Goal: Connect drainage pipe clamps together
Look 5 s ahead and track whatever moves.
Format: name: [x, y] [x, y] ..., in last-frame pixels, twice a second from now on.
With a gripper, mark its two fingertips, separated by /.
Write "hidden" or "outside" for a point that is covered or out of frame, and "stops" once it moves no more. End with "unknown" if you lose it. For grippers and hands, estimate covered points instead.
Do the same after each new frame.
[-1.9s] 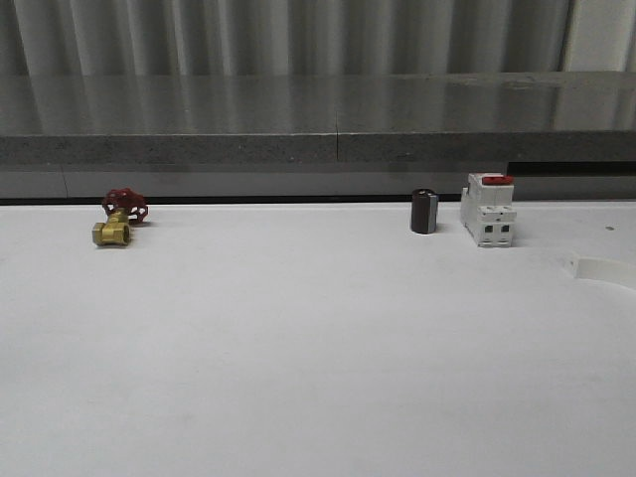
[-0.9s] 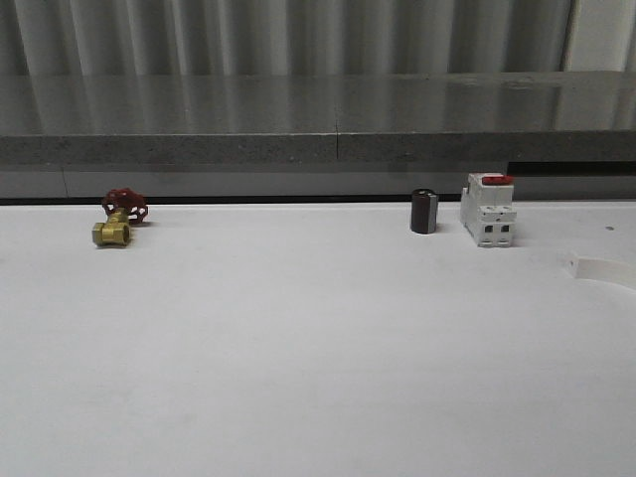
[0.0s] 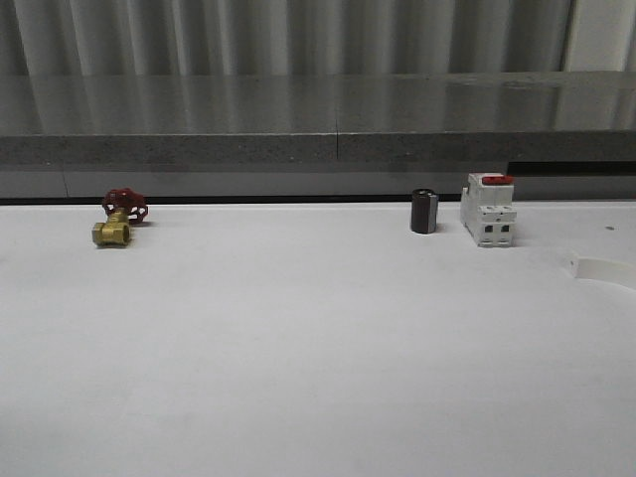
white half-ring pipe clamp: hidden hidden hidden hidden hidden [3, 201] [91, 206] [183, 229] [267, 256] [271, 274] [270, 294]
robot's left gripper: outside outside outside outside outside outside [23, 216]/[41, 214] [194, 237]/[210, 236] [232, 262]/[248, 261] [232, 269]/[247, 269] [232, 296]/[247, 295]

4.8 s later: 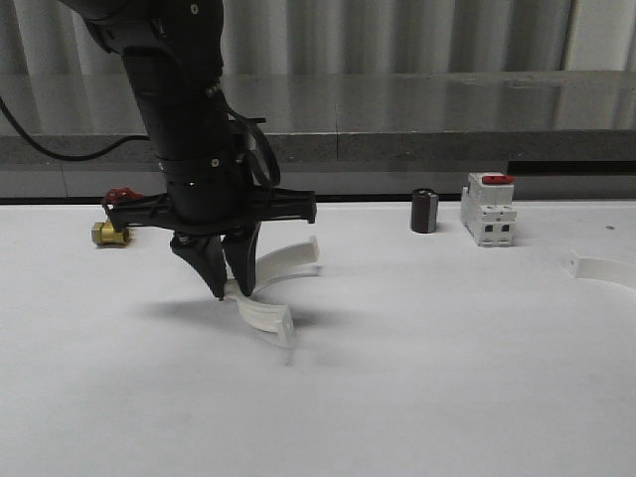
white half-ring pipe clamp: [269, 291] [272, 299] [271, 308] stops
robot's left gripper: [232, 293]/[247, 292] [235, 303]/[251, 302] [205, 309]/[273, 309] [163, 169]/[231, 170] outside/[7, 83] outside outside outside stops

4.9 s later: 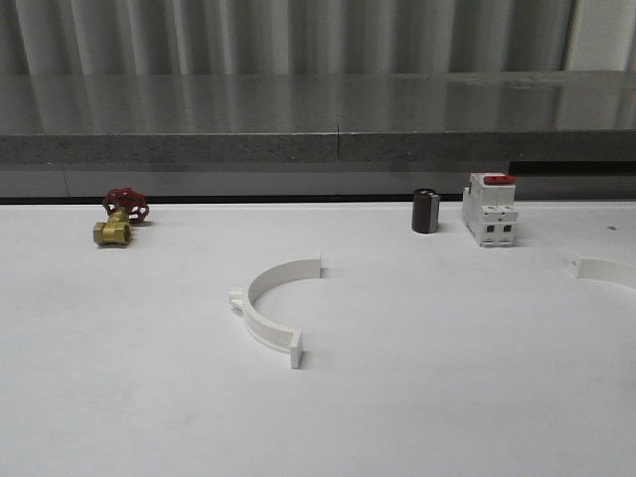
white half-ring pipe clamp: [608, 271] [608, 271] [608, 271] [607, 270] [606, 269] [546, 260] [446, 247] [379, 271] [356, 294] [358, 291] [362, 292]
robot's right gripper: outside outside outside outside outside [613, 286]/outside [467, 249]/[493, 251] [399, 281]/[424, 283] [375, 295]/[398, 298] [379, 295]/[403, 297] [385, 297]/[409, 300]

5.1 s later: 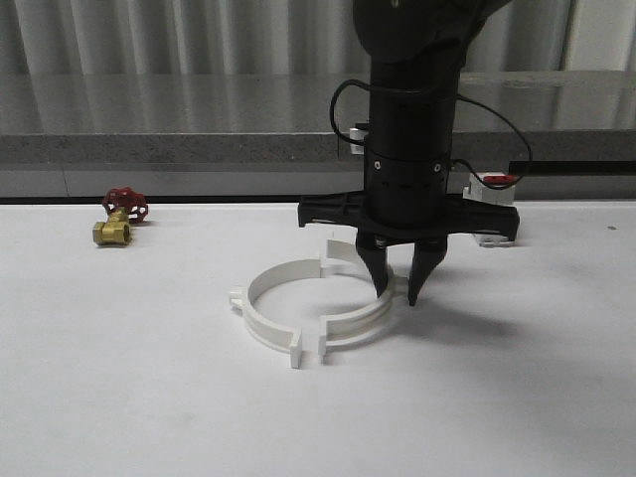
white half-ring pipe clamp: [363, 292] [357, 294] [352, 294] [349, 295] [350, 307] stops
robot's right gripper: [385, 297]/[409, 300] [381, 298]/[405, 302] [377, 300]/[400, 304] [375, 301]/[398, 306] [364, 300]/[407, 308] [344, 266]/[391, 274] [416, 126]/[466, 128] outside outside outside outside

